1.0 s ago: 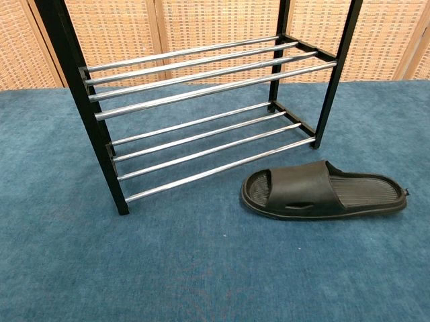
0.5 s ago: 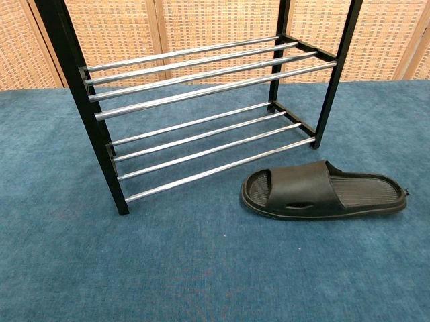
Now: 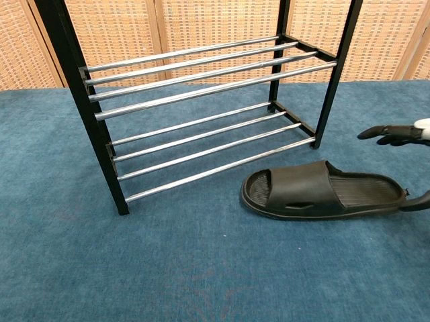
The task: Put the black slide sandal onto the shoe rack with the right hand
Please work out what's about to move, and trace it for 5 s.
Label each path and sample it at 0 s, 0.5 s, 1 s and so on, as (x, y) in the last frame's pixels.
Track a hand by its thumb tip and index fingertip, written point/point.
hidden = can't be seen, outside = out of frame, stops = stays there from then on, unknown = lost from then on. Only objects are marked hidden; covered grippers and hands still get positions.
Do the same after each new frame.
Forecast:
black slide sandal: (322, 193) (322, 193) (321, 192) (333, 180) (320, 152) (264, 134) (261, 135) (274, 133) (269, 122) (259, 110) (247, 102)
right robot hand: (399, 209)/(357, 137) (364, 224)/(330, 161) (356, 218)/(332, 167) (367, 207)/(345, 158) (347, 181)/(338, 135) (281, 162)/(292, 125) (266, 159)/(287, 129) (274, 153)/(299, 126) (264, 143)/(293, 118) (251, 135)/(283, 110) (238, 130)/(271, 106)

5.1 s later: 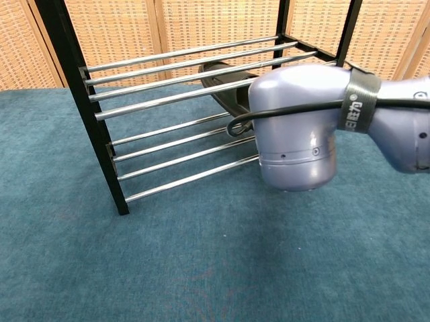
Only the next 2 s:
black slide sandal: (244, 101) (231, 131) stops
right robot hand: (236, 130)/(269, 105) (232, 135)/(263, 101) (236, 130)/(277, 96) (253, 142)/(276, 99) (318, 177)/(299, 106)

